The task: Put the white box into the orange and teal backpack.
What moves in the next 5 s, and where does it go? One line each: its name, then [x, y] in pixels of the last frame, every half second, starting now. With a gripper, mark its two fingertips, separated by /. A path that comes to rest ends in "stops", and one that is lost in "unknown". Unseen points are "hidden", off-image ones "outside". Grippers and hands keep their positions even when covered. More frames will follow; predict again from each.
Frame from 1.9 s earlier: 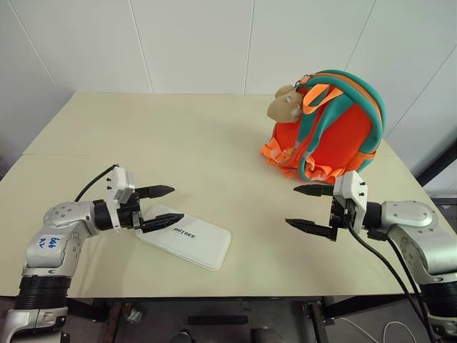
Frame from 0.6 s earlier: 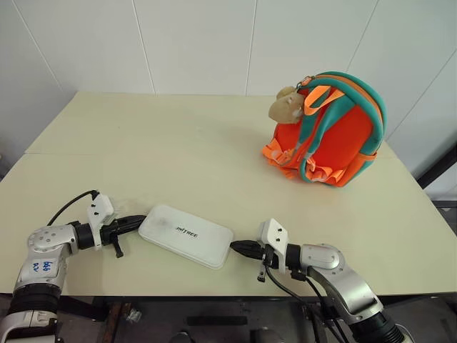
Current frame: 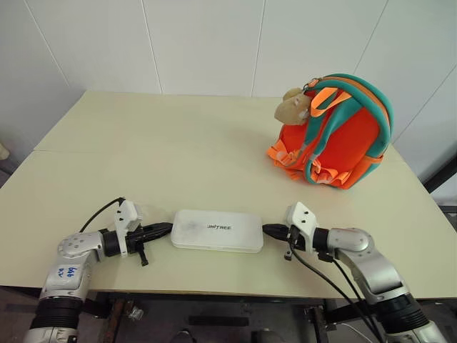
white box: [217, 230] [231, 229] [233, 229] [232, 229] [232, 228] [229, 228] [225, 227] [204, 211] [180, 205] [156, 198] [146, 176]
orange and teal backpack: [336, 133] [335, 133] [334, 132] [334, 132] [336, 132] [336, 132] [333, 131] [328, 129] [299, 149] [270, 169] [261, 183]
beige plush zipper charm: [293, 108] [292, 108] [291, 108] [290, 107] [292, 107] [293, 108] [291, 107] [285, 105] [252, 138] [219, 172] [216, 195]
left gripper: [173, 224]/[172, 229] [186, 223]/[186, 229] [191, 225]/[194, 227] [194, 228]/[201, 226] [203, 228]/[210, 224] [217, 227]/[221, 222] [208, 230]/[211, 228] [191, 217]/[193, 214] [170, 212]/[172, 210] [149, 208]/[151, 205] [136, 192]/[137, 190]
right gripper: [263, 227]/[262, 229] [274, 221]/[275, 226] [276, 221]/[272, 234] [275, 223]/[266, 245] [274, 223]/[263, 249] [271, 222]/[259, 248] [303, 207]/[288, 229] [318, 140]/[294, 147] [292, 165]/[277, 172] [266, 190]/[260, 196] [256, 209]/[254, 214]

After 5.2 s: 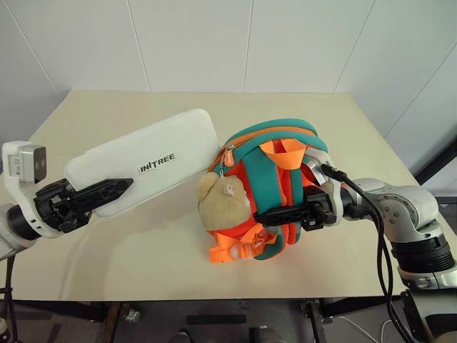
white box: [145, 163] [134, 172] [143, 157] [144, 151] [156, 170] [211, 177] hidden hidden hidden hidden hidden
beige plush zipper charm: [224, 202] [230, 206] [219, 189] [217, 184] [217, 189] [211, 192] [207, 192] [194, 187] [189, 181] [191, 184] [200, 185]
left gripper: [133, 183]/[134, 180] [121, 191]/[121, 191] [133, 175]/[135, 180] [134, 169]/[136, 174] [146, 183]/[147, 190] [208, 184]/[207, 194] [226, 185]/[220, 201] [201, 166]/[197, 193] [196, 165]/[195, 171] [211, 176]/[211, 180] [206, 172]/[205, 187]

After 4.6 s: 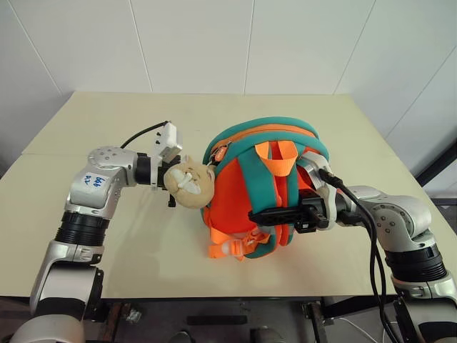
beige plush zipper charm: [189, 184] [203, 186] [217, 188] [214, 187] [202, 185] [204, 186] [213, 190] [218, 189] [190, 177] [169, 187] [184, 214]
left gripper: [208, 174]/[207, 178] [205, 172]/[205, 189] [203, 171]/[203, 200] [192, 171]/[194, 203] [176, 167]/[177, 194] [182, 169]/[182, 196] [191, 171]/[191, 203] [203, 176]/[206, 208] [179, 168]/[182, 189] [160, 181]/[162, 194] [177, 210]/[179, 221]

